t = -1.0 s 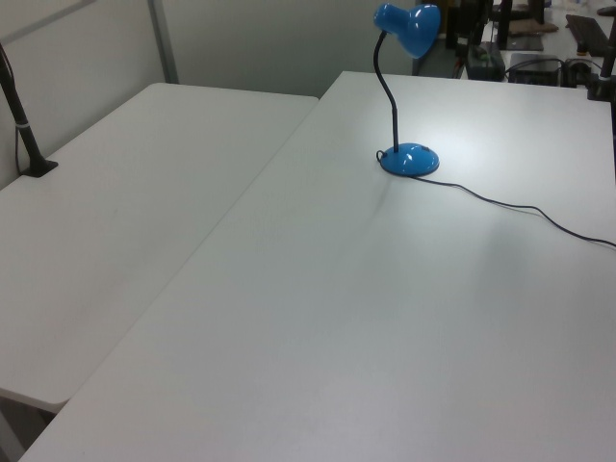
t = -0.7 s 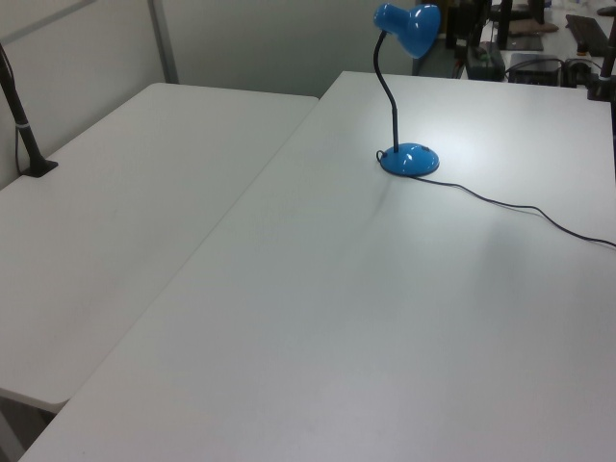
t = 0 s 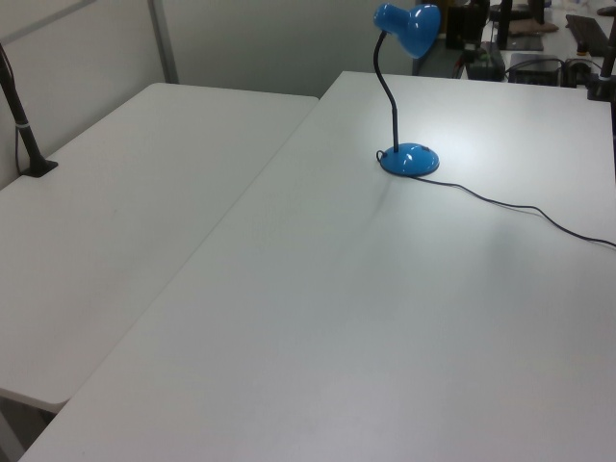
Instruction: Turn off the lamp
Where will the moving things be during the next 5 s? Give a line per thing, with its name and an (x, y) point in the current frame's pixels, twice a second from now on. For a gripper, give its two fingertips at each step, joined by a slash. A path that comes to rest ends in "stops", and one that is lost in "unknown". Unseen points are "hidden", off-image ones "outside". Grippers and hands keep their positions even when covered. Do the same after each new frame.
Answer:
gripper: (474, 48)/(466, 62) (490, 61)/(500, 78) (485, 100)/(488, 107) (459, 126)/(459, 126) (444, 134)/(444, 135) (438, 139)/(438, 140) (432, 147)/(432, 147) (431, 148)/(431, 148) (451, 153)/(451, 153) (484, 118)/(485, 123) (481, 77)/(481, 89)

